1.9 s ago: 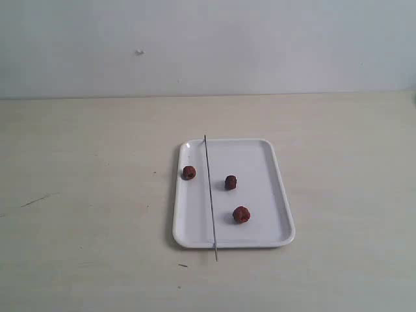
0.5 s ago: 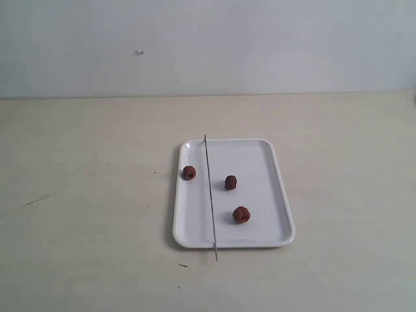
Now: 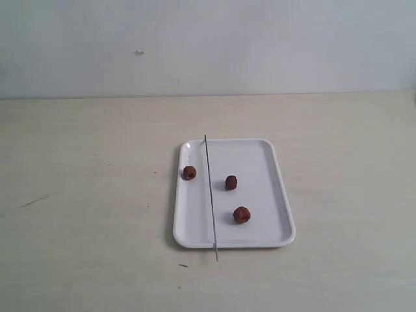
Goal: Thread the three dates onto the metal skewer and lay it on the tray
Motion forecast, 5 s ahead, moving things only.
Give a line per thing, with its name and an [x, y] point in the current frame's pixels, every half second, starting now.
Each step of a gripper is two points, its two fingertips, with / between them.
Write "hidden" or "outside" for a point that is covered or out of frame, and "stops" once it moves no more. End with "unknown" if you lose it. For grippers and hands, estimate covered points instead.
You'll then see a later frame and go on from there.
thin metal skewer: [211, 198] [211, 198] [211, 198] [211, 198] [211, 198] [211, 198] [211, 198] [211, 198] [213, 178] [243, 115] [312, 62]
robot's right gripper: outside outside [408, 70]/[408, 71] [277, 169]/[277, 169] [215, 203]/[217, 203] [201, 198]/[221, 194] [206, 215]/[226, 211] [207, 219]/[227, 214] [219, 220]/[220, 220] [221, 137]/[223, 137] [318, 49]/[320, 48]

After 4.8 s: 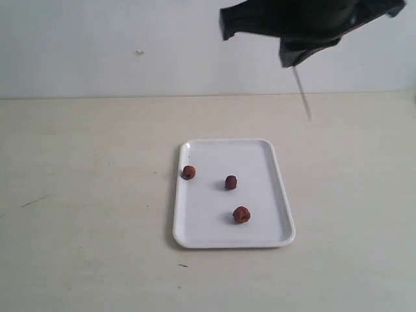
thin metal skewer: [286, 38] [351, 97] [370, 137] [378, 173] [385, 201] [384, 203] [384, 204] [377, 210] [374, 213] stops
robot's left gripper: outside outside outside outside outside outside [148, 126]/[150, 126] [186, 147]/[188, 147] [174, 162]/[202, 166] [177, 165]/[205, 167] [178, 171]/[206, 173]
robot's right gripper: [284, 62]/[285, 62] [369, 129]/[372, 129] outside outside outside outside outside outside stops

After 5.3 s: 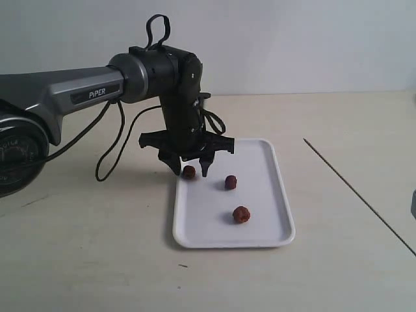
thin metal skewer: [374, 213] [374, 213] [374, 213] [374, 213] [374, 213] [374, 213] [374, 213] [373, 214] [373, 214] [365, 220] [346, 224]
round red date: [189, 172] [189, 172] [192, 173] [192, 173] [192, 173] [193, 173] [193, 172] [192, 172] [192, 173] [194, 167] [202, 156]
round red date: [241, 214] [241, 214] [248, 213] stops
robot's left gripper: [178, 173]/[206, 174] [179, 173]/[207, 175] [183, 174]/[211, 176] [184, 174]/[212, 176] [184, 173]/[213, 175] [185, 173]/[214, 174] [183, 175]/[211, 176] [186, 175]/[203, 175] [186, 175]/[203, 176] [190, 175]/[199, 176] [197, 153]/[207, 154]

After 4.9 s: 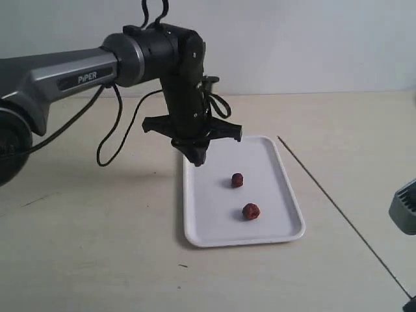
thin metal skewer: [354, 229] [315, 205] [276, 215] [254, 208] [233, 201] [216, 194] [218, 186] [220, 177] [222, 170] [219, 152] [214, 122]
round red date: [198, 159] [218, 143] [207, 122] [207, 106] [208, 90] [208, 77] [209, 76] [209, 76] [210, 75] [211, 73] [211, 70]
robot's left gripper: [194, 160]/[204, 161] [215, 144]/[225, 143] [204, 124]/[212, 121] [200, 98]/[207, 93] [206, 79]/[212, 73] [206, 78]/[212, 72] [204, 74]/[210, 68] [205, 75]/[211, 69] [207, 76]/[214, 70] stops
robot's right gripper: outside [346, 294]/[347, 294] [294, 287]/[295, 287] [221, 277]/[222, 276] [230, 249]/[231, 249] [213, 224]/[214, 224] [220, 209]/[220, 209] [218, 202]/[218, 202] [221, 202]/[222, 202] [216, 185]/[217, 185] [212, 146]/[212, 147]

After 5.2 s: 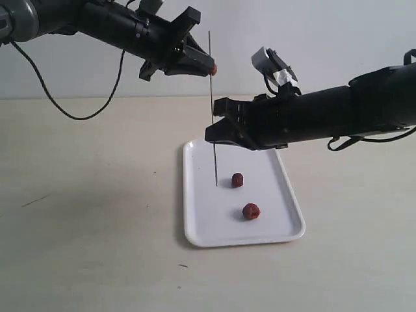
thin metal skewer: [213, 109] [213, 92] [238, 83] [280, 77] [321, 72] [324, 75] stops
round red date: [211, 69] [213, 83] [238, 85] [279, 79] [320, 73] [323, 77] stops
robot's left gripper: [210, 75]/[217, 69] [214, 85]/[221, 79] [208, 99]/[229, 82] [191, 109]/[212, 102] [220, 145]/[225, 167] [238, 164]/[234, 188] [239, 173]/[236, 196] [241, 171]/[239, 194] [244, 171]/[243, 194] [244, 170]/[243, 193] [241, 175]/[241, 194]
robot's right gripper: [209, 135]/[210, 135] [209, 120]/[210, 120] [214, 120]/[215, 120] [287, 105]/[288, 106] [319, 106]/[320, 106] [323, 110]/[325, 110] stops

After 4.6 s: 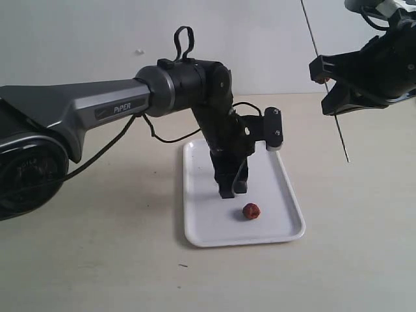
thin metal skewer: [324, 75] [324, 75] [324, 75] [324, 75] [324, 75] [324, 75] [324, 82] [324, 92] [286, 141] [258, 134] [245, 124]
round red date: [323, 77] [323, 77] [323, 77] [323, 77] [323, 77] [323, 77] [323, 81] [322, 88] [281, 133] [255, 127] [243, 119]
robot's left gripper: [244, 170]/[243, 194] [241, 175]/[241, 193] [241, 176]/[242, 193] [239, 171]/[241, 189] [239, 172]/[241, 190] [238, 177]/[240, 194] [237, 172]/[240, 184] [237, 80]/[245, 78] [228, 14]/[233, 1] [225, 15]/[228, 1] [223, 16]/[226, 1]
robot's right gripper: [323, 110]/[325, 110] [323, 110]/[325, 110] [323, 110]/[325, 110] [323, 110]/[325, 110] [323, 110]/[325, 110] [323, 110]/[325, 110] [323, 110]/[325, 110] [324, 121]/[325, 121] [285, 167]/[286, 167] [235, 176]/[237, 176] [245, 155]/[246, 156]

